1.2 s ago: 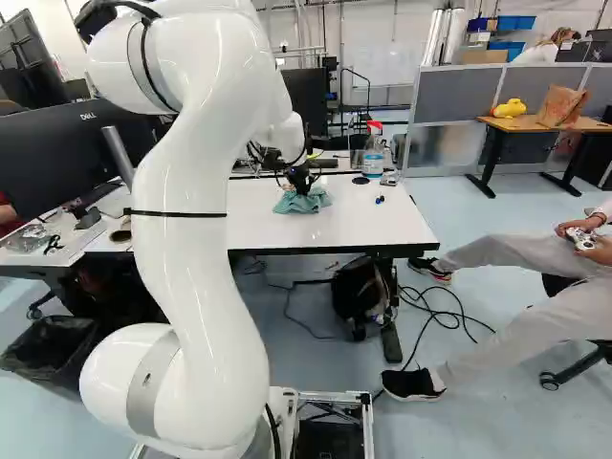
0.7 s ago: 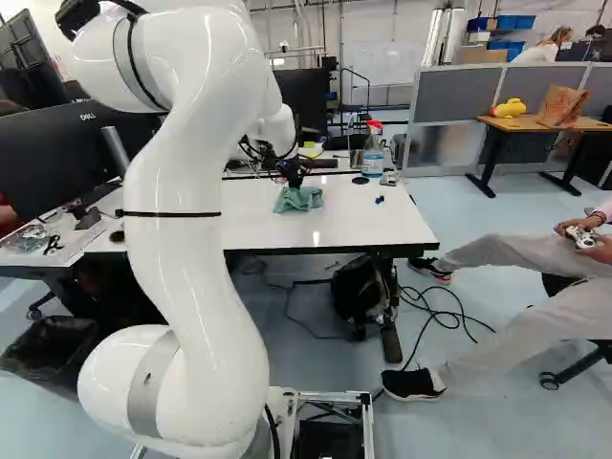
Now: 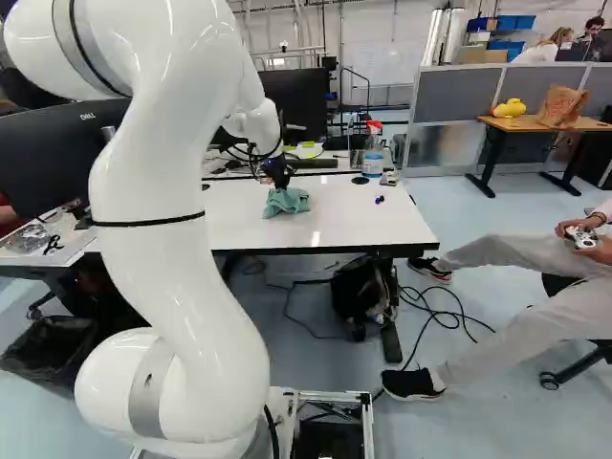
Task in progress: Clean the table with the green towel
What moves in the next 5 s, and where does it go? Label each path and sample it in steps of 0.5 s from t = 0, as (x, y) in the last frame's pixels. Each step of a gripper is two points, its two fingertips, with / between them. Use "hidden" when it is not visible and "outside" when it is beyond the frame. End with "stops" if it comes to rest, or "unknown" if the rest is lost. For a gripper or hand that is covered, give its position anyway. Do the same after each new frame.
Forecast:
green towel: (286, 202) (283, 208) (283, 209) (280, 208) (268, 202) (255, 202) (242, 205) (233, 209) (233, 212) stops
robot's right gripper: (287, 192)/(288, 193) (284, 198)/(285, 199) (283, 201)/(285, 201) (280, 195)/(282, 196) (269, 188)/(270, 188) (256, 188)/(257, 188) (242, 190)/(243, 190) (230, 193)/(234, 193) (217, 191)/(246, 192) (220, 189)/(257, 191) (233, 188)/(270, 191)

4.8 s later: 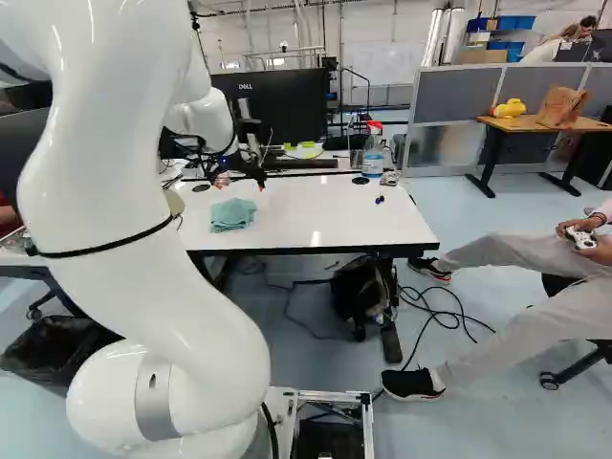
robot's right gripper: (228, 188)/(265, 191) (242, 188)/(278, 192) (255, 187)/(291, 192) (265, 187)/(301, 193) (266, 188)/(302, 195) (268, 192)/(304, 197) (270, 196)/(307, 201) (271, 203)/(309, 206) (268, 210)/(308, 212) (265, 215)/(306, 216) (262, 219)/(304, 219)

